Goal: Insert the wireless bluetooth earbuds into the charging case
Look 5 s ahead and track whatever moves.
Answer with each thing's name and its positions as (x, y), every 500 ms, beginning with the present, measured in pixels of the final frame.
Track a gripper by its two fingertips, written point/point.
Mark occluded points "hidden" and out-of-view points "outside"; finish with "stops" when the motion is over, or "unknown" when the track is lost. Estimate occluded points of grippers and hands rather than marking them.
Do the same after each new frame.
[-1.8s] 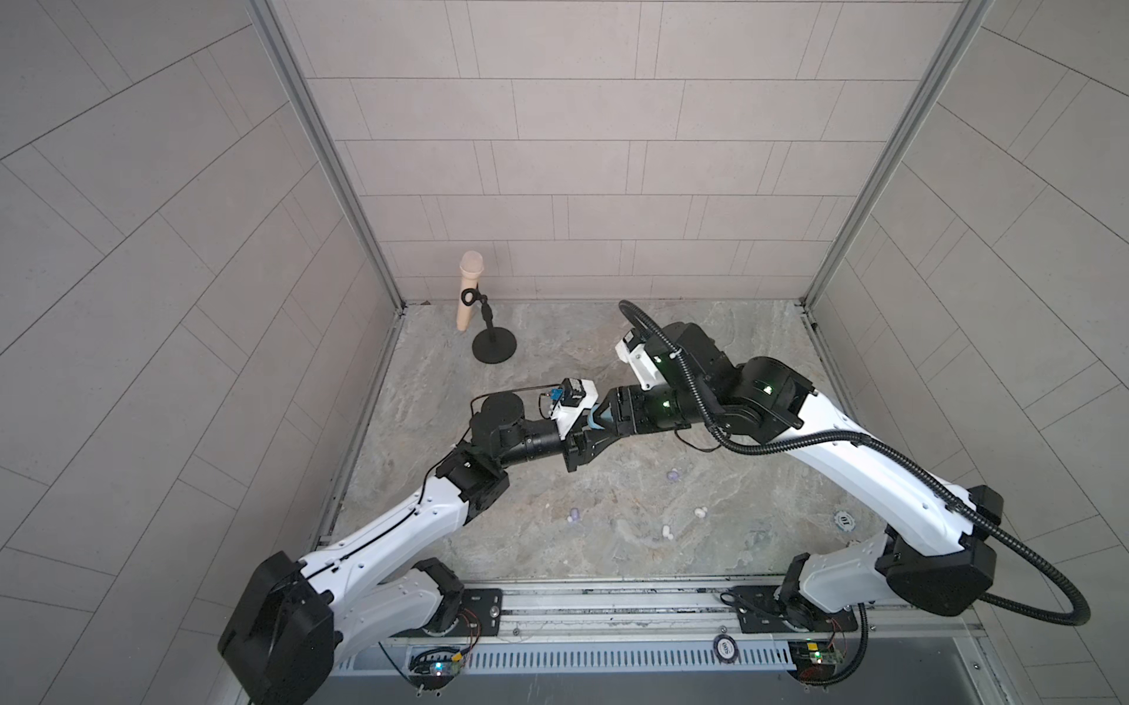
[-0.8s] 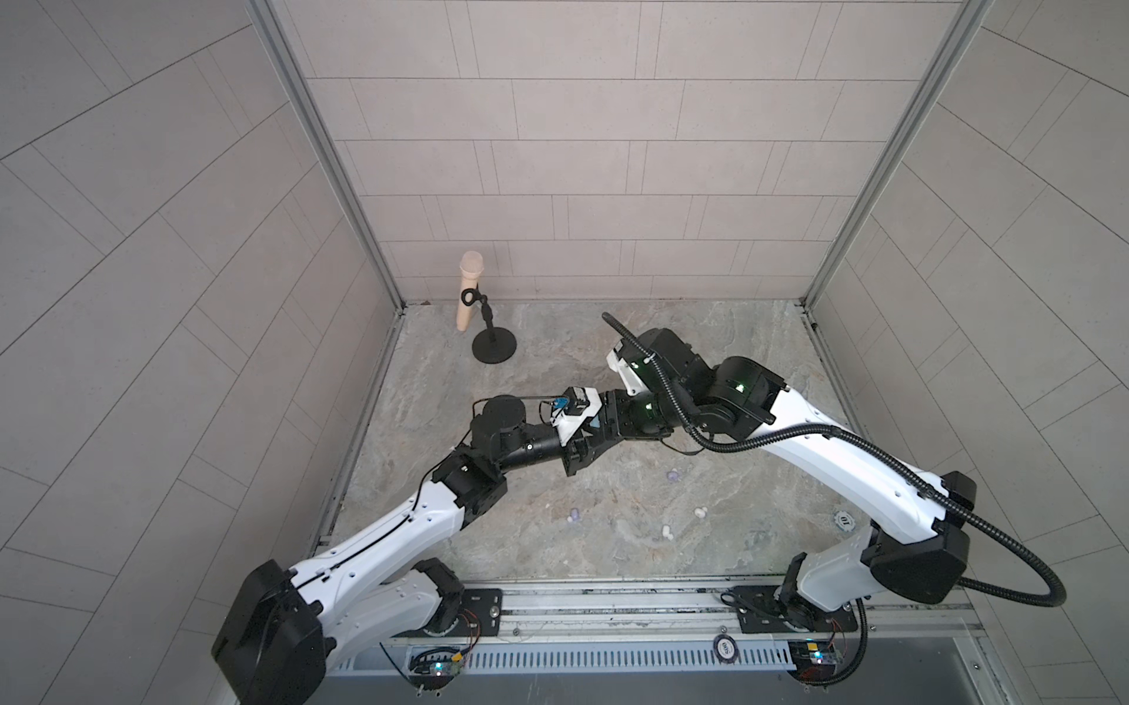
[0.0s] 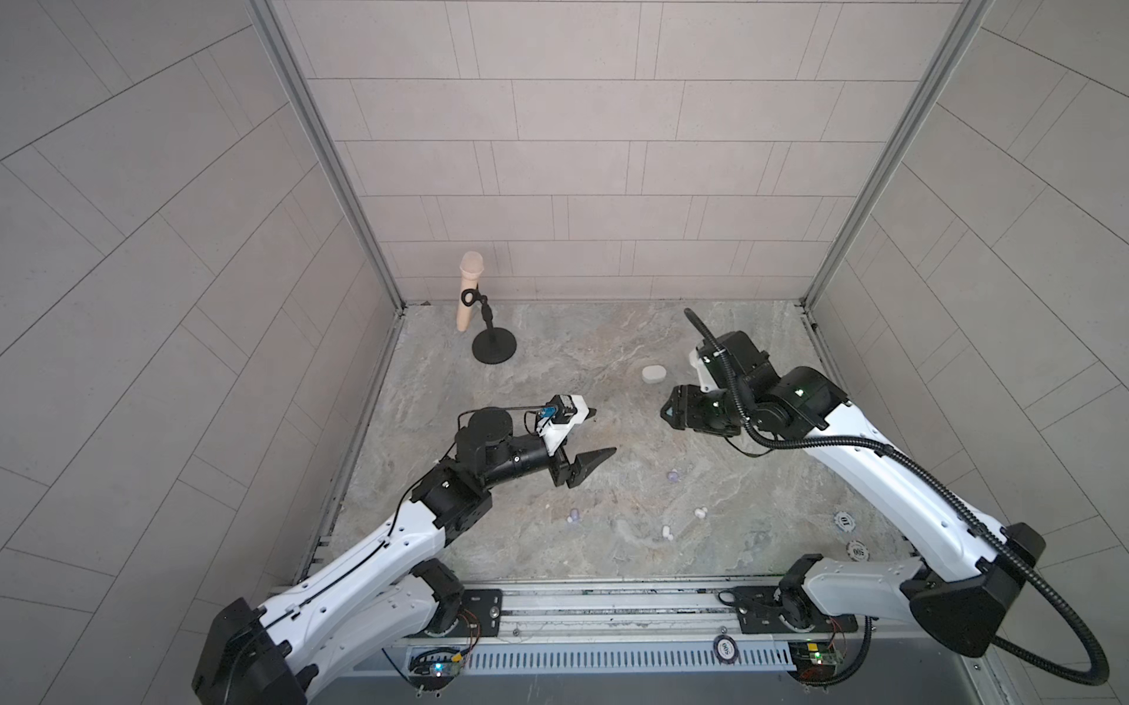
left gripper: (617, 449)/(596, 411) (615, 451)/(592, 412) (612, 453)/(589, 414) (612, 451)/(587, 414) (610, 451)/(584, 416) (606, 450)/(577, 417) stops
right gripper: (660, 414)/(677, 428) (730, 438)/(757, 456) (766, 455)/(796, 478) (760, 453)/(804, 483) (746, 416)/(787, 439) (704, 388)/(740, 399) (690, 391)/(729, 397) (686, 403)/(728, 404) (692, 414)/(734, 412) stops

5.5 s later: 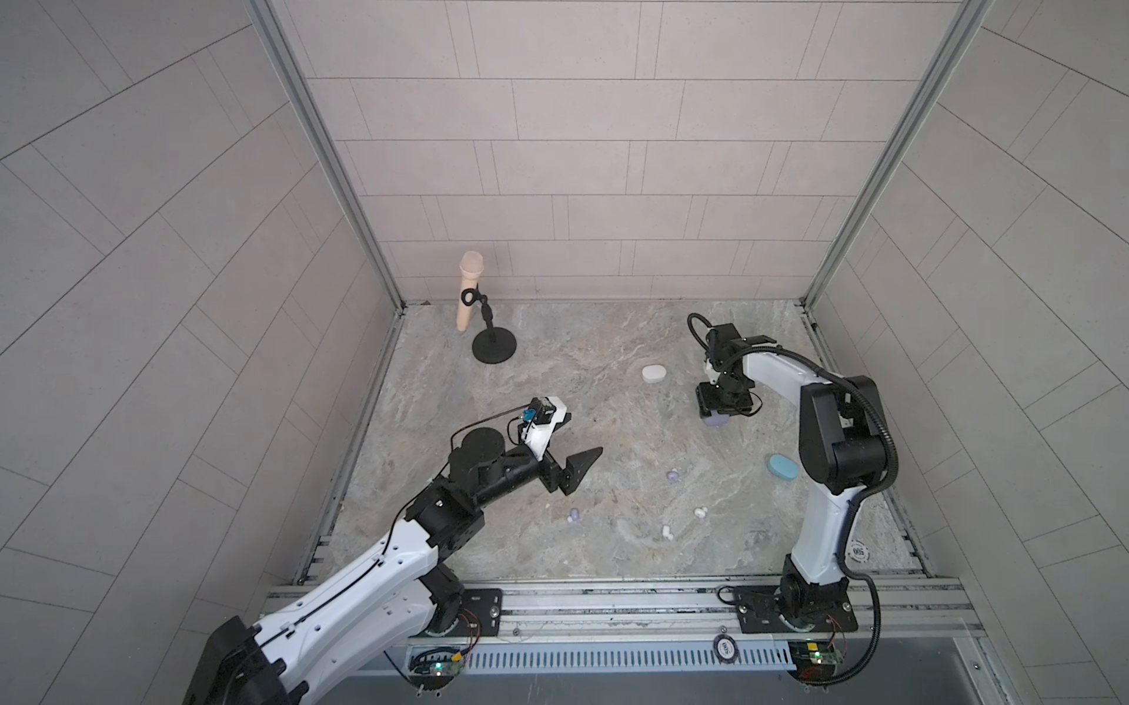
purple earbud case: (714, 412) (696, 416) (679, 421) (666, 429) (660, 436) stops
left gripper: (603, 448)/(573, 416) (629, 461)/(602, 424) (659, 465)/(635, 428) (678, 455)/(655, 423) (680, 449)/(657, 420) (681, 454)/(662, 424) stops
right gripper: (702, 416)/(730, 414) (685, 420)/(706, 425) (666, 423)/(686, 434) (652, 428)/(674, 440) stops

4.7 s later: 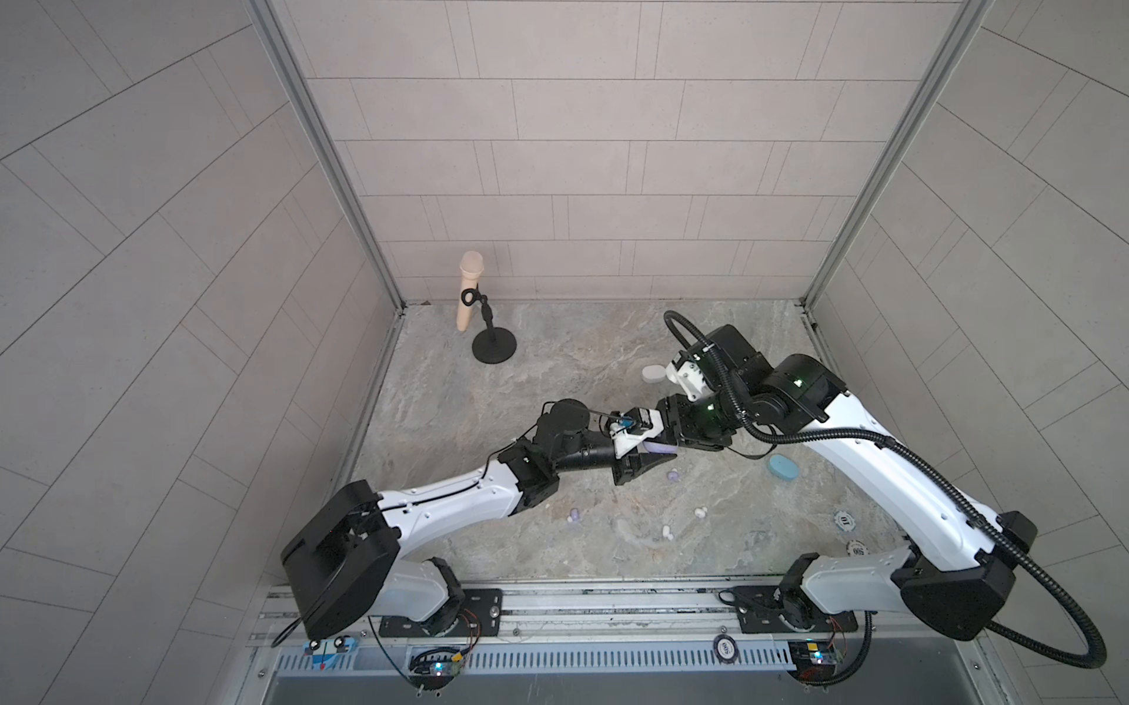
purple earbud case: (658, 442) (657, 445) (653, 455) (635, 449) (632, 449) (630, 449) (633, 456) (633, 457) (633, 452) (635, 450) (621, 431)
left gripper: (677, 455)/(665, 432) (676, 460)/(664, 436) (672, 471)/(660, 448) (656, 465)/(644, 446) (653, 467)/(640, 446) (650, 466)/(639, 445) (653, 474)/(641, 451) (654, 476)/(642, 453) (653, 476)/(642, 454) (656, 476)/(642, 455) (642, 456)/(629, 436)
right gripper: (646, 434)/(667, 444) (649, 427)/(674, 440) (660, 414)/(690, 428) (649, 462)/(663, 469) (639, 464)/(651, 469) (639, 457)/(649, 462) (639, 445)/(649, 454) (637, 459)/(648, 467) (642, 443)/(652, 450) (641, 433)/(651, 441) (652, 430)/(667, 443)

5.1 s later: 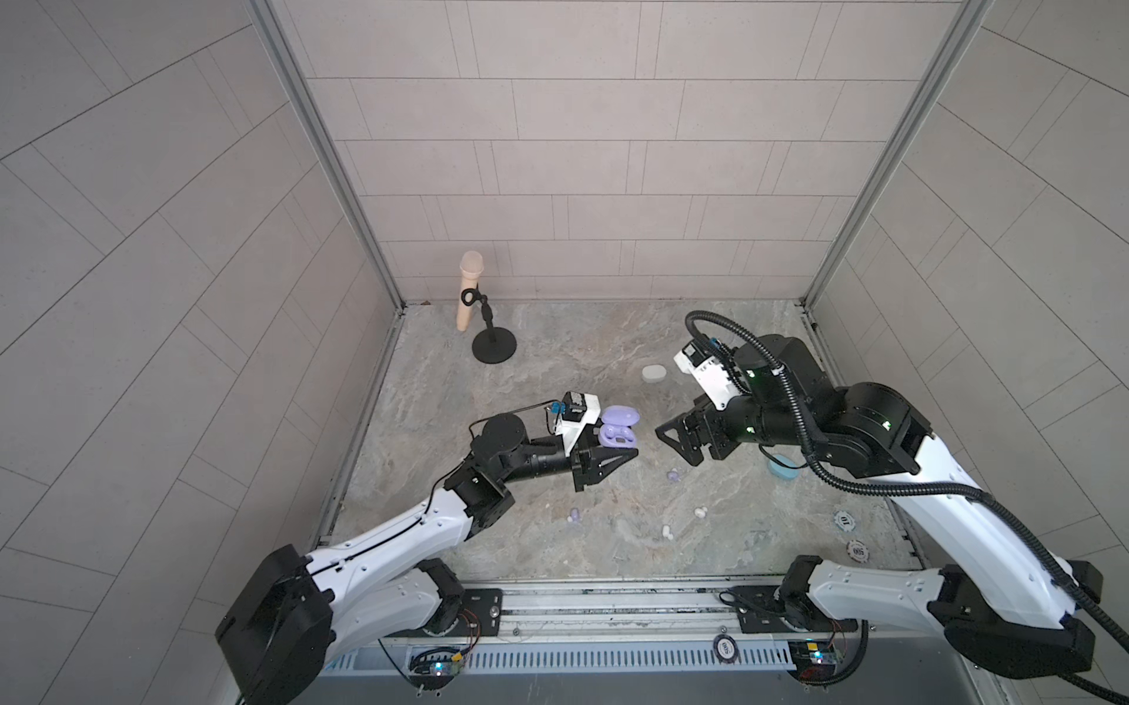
purple earbud case: (617, 427) (606, 426) (600, 423) stops
left gripper: (639, 451)/(626, 432) (629, 447)/(615, 431) (623, 443)/(609, 428) stops
right gripper: (654, 430)/(670, 444) (655, 448)/(679, 460) (648, 462)/(679, 472) (643, 464)/(675, 476) (639, 455)/(671, 469) (639, 457)/(672, 471) (641, 462)/(675, 476) (630, 455)/(665, 469) (633, 456)/(666, 469) (632, 461)/(666, 472) (623, 465)/(657, 476)

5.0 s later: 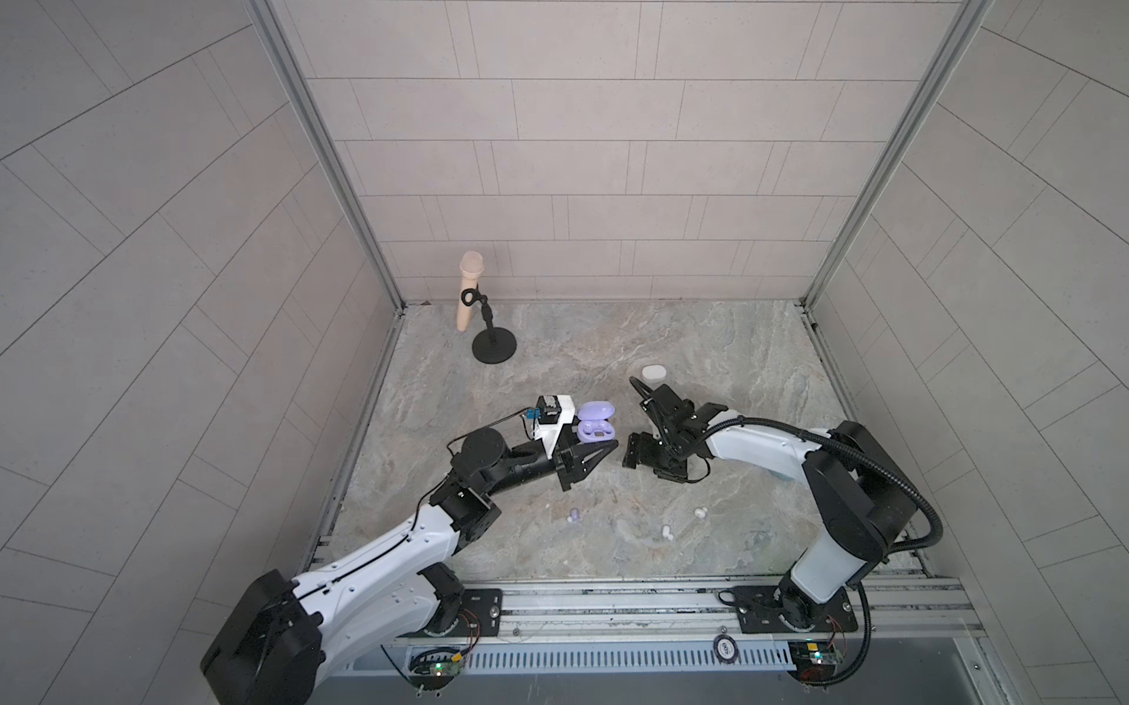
purple earbud case: (595, 421) (595, 421) (593, 421) (587, 421) (580, 421) (578, 421) stops
right gripper: (623, 465)/(656, 476) (615, 450)/(647, 464) (616, 450)/(645, 460) (626, 470)/(649, 470) (630, 473)/(648, 471) (630, 470)/(647, 466) (626, 462)/(644, 459) (623, 455)/(640, 451) (614, 444)/(634, 447) stops

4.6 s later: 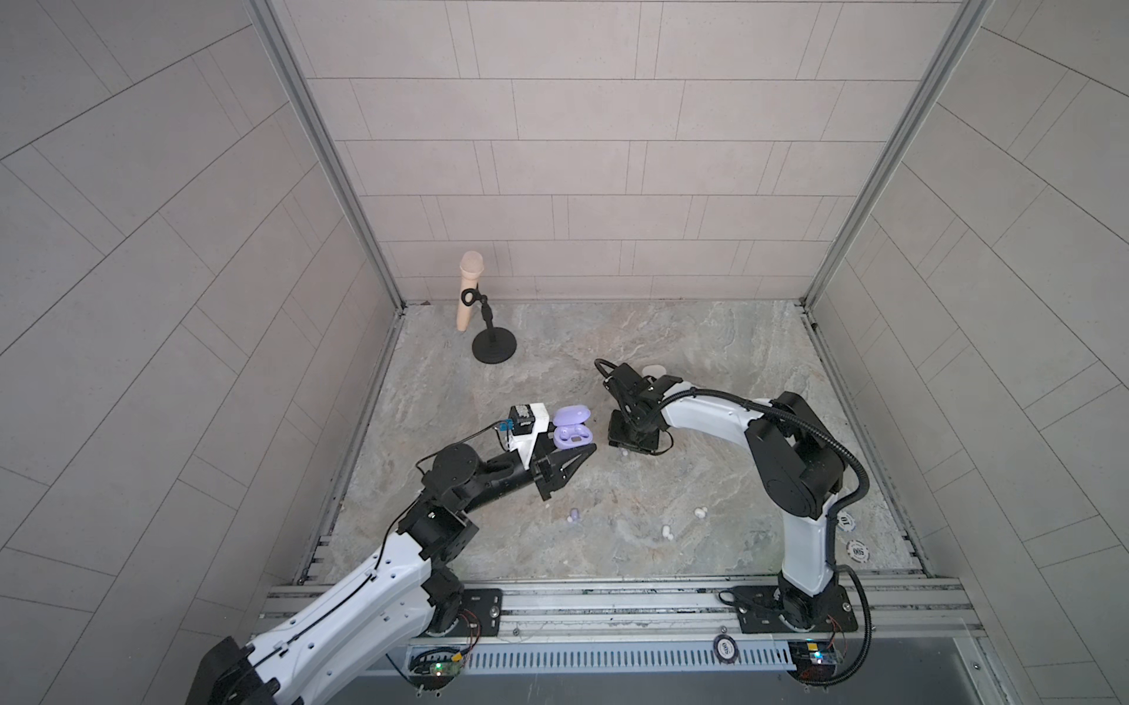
purple earbud case: (571, 427) (571, 427) (571, 427) (572, 427) (573, 428) (587, 419) (607, 409) (635, 409) stops
purple earbud: (623, 449) hidden hidden hidden hidden hidden hidden (654, 409) (648, 413) (641, 416) (639, 416)
left gripper: (596, 446)/(582, 430) (596, 446)/(582, 430) (596, 446)/(582, 430) (597, 446)/(583, 430) (598, 446)/(584, 430) (611, 437)/(597, 421) (630, 429)/(616, 413) (654, 432)/(642, 414) stops
right gripper: (610, 444)/(632, 449) (610, 444)/(629, 449) (610, 444)/(626, 449) (621, 442)/(632, 446) (633, 436)/(640, 441) (647, 417)/(652, 422) (657, 400)/(661, 405) (654, 407)/(656, 412) (648, 411)/(648, 416) (641, 412)/(641, 418) (639, 412)/(639, 418)

